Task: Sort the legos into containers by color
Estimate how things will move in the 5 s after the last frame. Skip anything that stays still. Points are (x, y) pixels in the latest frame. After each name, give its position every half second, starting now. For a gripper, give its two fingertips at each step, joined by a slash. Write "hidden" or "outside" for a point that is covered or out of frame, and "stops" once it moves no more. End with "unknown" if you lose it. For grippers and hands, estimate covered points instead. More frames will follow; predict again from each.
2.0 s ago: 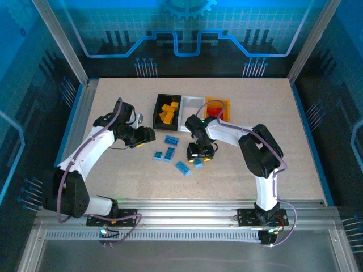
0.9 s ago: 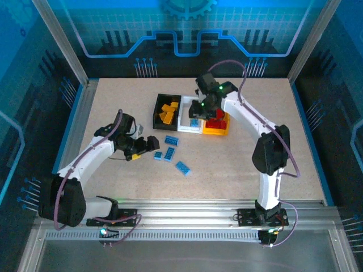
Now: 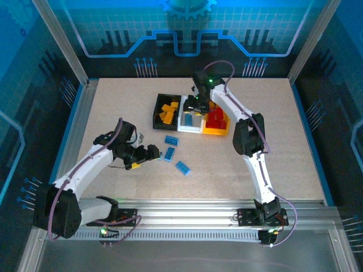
small blue lego brick: (158, 155) (158, 155) (158, 155) (157, 156) (153, 156) (144, 149) (152, 133) (173, 120) (186, 119) (195, 119) (195, 119)
long blue lego brick: (183, 168) (183, 168) (183, 168) (183, 168) (183, 168) (183, 168) (194, 170) (212, 167) (207, 143) (198, 119) (194, 115)
robot's left gripper: (141, 164)/(158, 158) (150, 158)/(162, 156) (152, 153)/(163, 152) (152, 156)/(160, 155) (151, 156)/(157, 155) (142, 149)/(147, 147) (144, 132)/(149, 129) (178, 113)/(183, 111) (183, 112)/(192, 109) (150, 130)/(162, 125) (141, 157)/(156, 152)
robot's right gripper: (186, 112)/(194, 114) (195, 123)/(205, 125) (198, 157)/(208, 157) (191, 163)/(202, 162) (181, 168)/(194, 164) (178, 171)/(189, 164) (185, 170)/(190, 167) (215, 172)/(220, 171) (214, 151)/(220, 151) (195, 118)/(200, 119) (191, 114)/(196, 115)

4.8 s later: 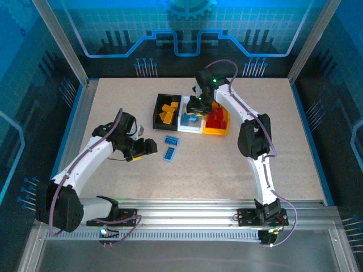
long blue lego brick: (193, 115) (196, 115) (190, 120) (190, 123) stops
long blue lego brick: (170, 154) (170, 154) (170, 154) (170, 154) (170, 154) (170, 154) (170, 154) (170, 154) (170, 154) (174, 137) (182, 112)
robot's left gripper: (142, 156)/(155, 152) (140, 159)/(157, 154) (140, 160)/(157, 154) (140, 159)/(158, 153) (140, 161)/(158, 154) (142, 162)/(159, 155) (153, 159)/(171, 158) (160, 157)/(176, 160) (165, 156)/(174, 159) (172, 153)/(177, 154) (185, 109)/(189, 105)
robot's right gripper: (189, 114)/(194, 114) (192, 113)/(197, 114) (192, 114)/(199, 116) (190, 113)/(200, 115) (189, 112)/(202, 115) (194, 137)/(209, 137) (201, 172)/(217, 170) (205, 178)/(221, 177) (206, 178)/(222, 177) (209, 174)/(226, 174) (221, 147)/(235, 155)

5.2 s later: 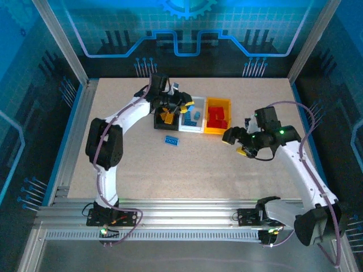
long blue lego brick: (188, 108) (193, 113) (198, 118) (199, 120) (199, 120) (199, 120) (199, 120) (199, 120) (199, 120) (199, 120) hidden
robot's left gripper: (190, 108)/(193, 103) (190, 110)/(194, 105) (189, 113)/(196, 105) (179, 116)/(192, 105) (157, 132)/(176, 133) (161, 142)/(179, 144) (163, 138)/(180, 141) (165, 138)/(181, 140) (167, 138)/(180, 140) (166, 141)/(178, 143) (168, 141)/(178, 135)
robot's right gripper: (223, 140)/(236, 150) (232, 132)/(240, 145) (232, 133)/(240, 147) (225, 135)/(233, 149) (212, 140)/(224, 151) (213, 146)/(226, 155) (213, 146)/(227, 155) (211, 144)/(226, 153) (206, 140)/(221, 150) (203, 142)/(219, 151) (202, 142)/(218, 151)

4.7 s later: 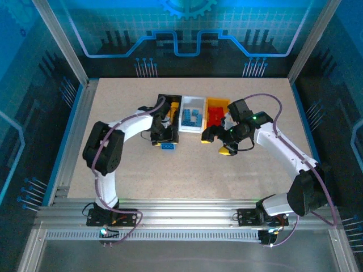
long blue lego brick: (167, 146) (177, 132) (187, 118) (193, 110) (197, 105) (196, 104) (196, 108) stops
robot's left gripper: (163, 144)/(175, 143) (174, 143)/(181, 133) (184, 126)/(188, 114) (192, 116)/(195, 103) (196, 111)/(198, 98) (197, 110)/(199, 96) (196, 110)/(199, 92) (194, 111)/(198, 93) (182, 106)/(191, 90) (141, 113)/(159, 108) (120, 129)/(142, 133)
robot's right gripper: (203, 142)/(218, 151) (198, 143)/(214, 150) (190, 133)/(204, 136) (192, 127)/(207, 131) (200, 122)/(213, 128) (200, 122)/(213, 128) (201, 124)/(214, 130) (204, 125)/(217, 131) (208, 124)/(225, 131) (226, 108)/(245, 111) (237, 114)/(260, 110)

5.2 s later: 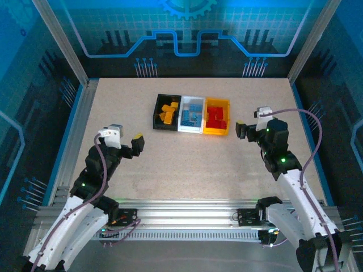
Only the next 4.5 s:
robot's left gripper: (118, 130)/(139, 133) (112, 135)/(134, 135) (110, 137)/(132, 135) (107, 139)/(127, 135) (113, 129)/(132, 126) (118, 128)/(137, 128) (115, 128)/(134, 126) stops
robot's right gripper: (241, 121)/(263, 118) (242, 128)/(263, 127) (239, 128)/(258, 126) (239, 126)/(258, 125) (239, 127)/(258, 126) (239, 126)/(258, 125) (241, 127)/(260, 127) (242, 128)/(262, 128) (234, 125)/(253, 123) (234, 127)/(253, 124)

